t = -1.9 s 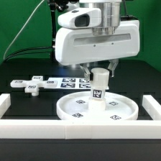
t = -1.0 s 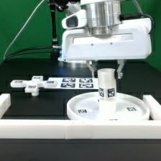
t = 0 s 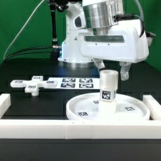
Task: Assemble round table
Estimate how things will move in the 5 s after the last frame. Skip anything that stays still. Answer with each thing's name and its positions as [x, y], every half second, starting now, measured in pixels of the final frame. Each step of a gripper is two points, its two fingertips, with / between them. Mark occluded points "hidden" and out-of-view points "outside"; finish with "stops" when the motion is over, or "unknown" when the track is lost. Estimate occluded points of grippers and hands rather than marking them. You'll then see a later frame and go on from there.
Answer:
gripper: [105, 76]/[121, 79] [100, 79]/[125, 79] [96, 82]/[124, 78] [97, 83]/[122, 78] [105, 83]/[121, 78] [110, 83]/[116, 77] [114, 84]/[110, 78] [115, 85]/[104, 79] [111, 84]/[102, 80] [110, 84]/[104, 80] [107, 84]/[110, 80]

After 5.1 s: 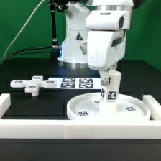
gripper: [106, 84]/[110, 80] [102, 84]/[113, 81] [100, 84]/[116, 82] [99, 83]/[116, 82] [103, 82]/[118, 83] [108, 81]/[120, 84] [101, 82]/[125, 84] [99, 84]/[127, 83] [101, 85]/[127, 81] [104, 86]/[122, 81] [111, 86]/[118, 80]

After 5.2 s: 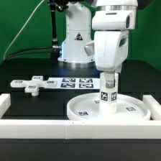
gripper: [111, 87]/[115, 80] [116, 88]/[106, 81] [118, 88]/[101, 82] [113, 87]/[102, 83] [110, 88]/[104, 83] [107, 87]/[112, 83] [105, 86]/[117, 84] [101, 86]/[118, 85] [101, 85]/[118, 86] [101, 84]/[117, 86] [106, 83]/[115, 87]

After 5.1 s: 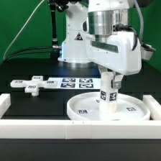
gripper: [107, 83]/[115, 87] [106, 83]/[121, 88] [104, 84]/[127, 87] [99, 86]/[127, 85] [99, 87]/[126, 84] [103, 88]/[122, 83] [108, 89]/[116, 82] [109, 89]/[110, 82] [108, 88]/[109, 83] [105, 88]/[113, 83] [102, 87]/[116, 84]

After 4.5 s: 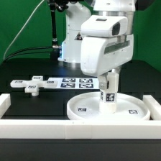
gripper: [105, 88]/[113, 83] [102, 87]/[116, 84] [87, 78]/[109, 74] [72, 69]/[94, 66] [37, 70]/[62, 68] [28, 73]/[53, 70] [20, 79]/[43, 75] [21, 80]/[41, 76] [22, 81]/[41, 76] [25, 82]/[43, 78] [24, 84]/[43, 79]

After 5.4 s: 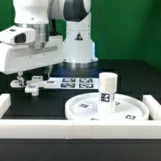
white cross-shaped table base: [34, 85] [34, 85] [34, 84] [42, 77] [74, 60] [104, 51] [109, 53] [115, 57] [114, 59] [111, 62] [110, 63]
gripper: [24, 85]/[43, 80] [24, 87]/[42, 82] [25, 88]/[41, 84] [28, 87]/[40, 83] [59, 66]/[72, 63] [100, 52]/[116, 50] [100, 53]/[116, 51] [107, 60]/[123, 58] [104, 63]/[119, 61] [103, 66]/[118, 63] [101, 66]/[117, 63]

